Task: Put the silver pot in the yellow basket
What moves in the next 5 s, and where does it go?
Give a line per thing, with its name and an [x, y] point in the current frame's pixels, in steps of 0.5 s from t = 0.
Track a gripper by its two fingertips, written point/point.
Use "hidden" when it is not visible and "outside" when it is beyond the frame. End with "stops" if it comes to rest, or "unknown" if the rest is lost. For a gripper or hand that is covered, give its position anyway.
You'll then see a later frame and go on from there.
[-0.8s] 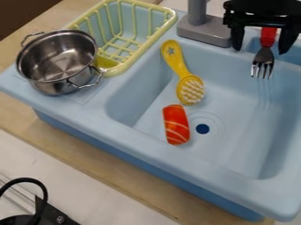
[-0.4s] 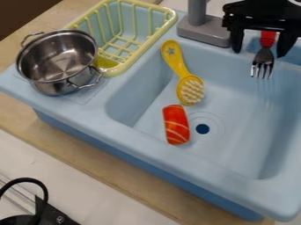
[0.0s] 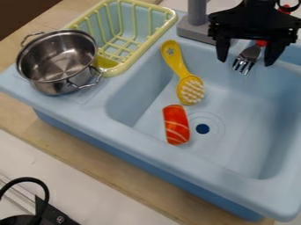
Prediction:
silver pot: [59, 62] [59, 62] [59, 62] [59, 62] [59, 62] [59, 62] [59, 62] [61, 62] [63, 62] [69, 53] [75, 39]
black robot gripper: [222, 62]/[267, 66] [219, 51]/[268, 53] [185, 61]/[235, 58] [144, 67]/[192, 60] [119, 64]/[167, 57] [99, 61]/[145, 54] [79, 57]/[124, 50] [86, 60]/[117, 58] [93, 63]/[109, 65] [100, 53]/[111, 56] [103, 38]/[114, 40]

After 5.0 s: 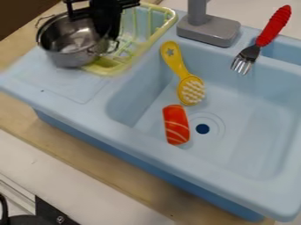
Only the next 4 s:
silver pot: [75, 39] [111, 25] [127, 15] [129, 17] [117, 24] [117, 32] [121, 39] [123, 44] [123, 44]
black robot gripper: [103, 38]/[114, 40] [134, 25]/[144, 27] [151, 20]/[160, 26] [150, 24]/[154, 31] [142, 32]/[146, 39] [134, 29]/[149, 38] [136, 32]/[164, 38] [138, 38]/[177, 41] [128, 47]/[171, 48]

